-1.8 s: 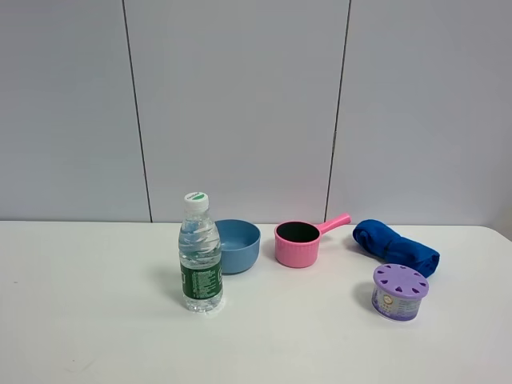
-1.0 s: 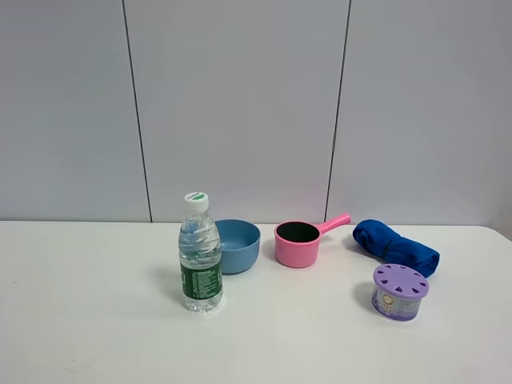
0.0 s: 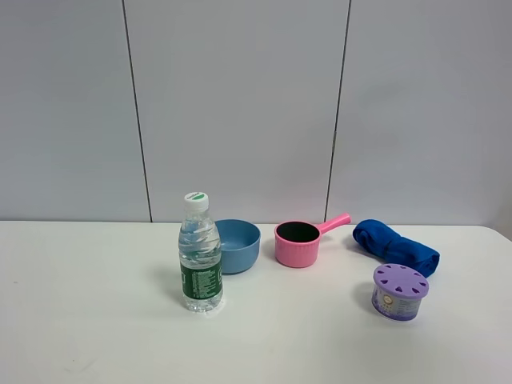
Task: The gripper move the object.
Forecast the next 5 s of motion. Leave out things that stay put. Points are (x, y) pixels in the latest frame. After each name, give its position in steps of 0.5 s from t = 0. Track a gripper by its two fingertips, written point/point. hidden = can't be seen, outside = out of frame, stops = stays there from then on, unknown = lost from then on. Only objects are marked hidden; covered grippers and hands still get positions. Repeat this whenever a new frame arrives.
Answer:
rolled blue cloth: (396, 248) (396, 248) (396, 248) (396, 248) (396, 248) (396, 248) (396, 248) (396, 248) (397, 250) (406, 244) (432, 176)
black robot gripper: outside outside (480, 161)/(510, 150) (425, 188)/(474, 177) (378, 222)/(416, 203) (386, 233)/(424, 210) (378, 256)/(414, 235) (369, 256)/(405, 237) (379, 253)/(399, 241) (390, 241)/(403, 233) (409, 174)/(425, 166)

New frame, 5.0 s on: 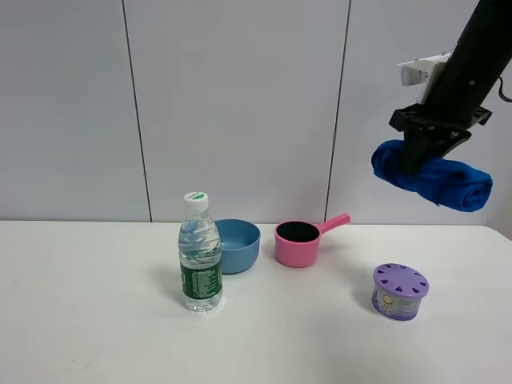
rolled blue cloth: (432, 176) (349, 179) (303, 242) (306, 266) (304, 283) (302, 291) (303, 295) (303, 300) stops
black robot gripper: (409, 174)/(425, 166) (329, 181)/(342, 171) (285, 246)/(294, 235) (287, 268)/(296, 256) (286, 284)/(295, 272) (284, 291)/(293, 279) (282, 294)/(298, 276) (278, 297)/(308, 269) (293, 252)/(337, 219) (359, 130)/(412, 97) outside

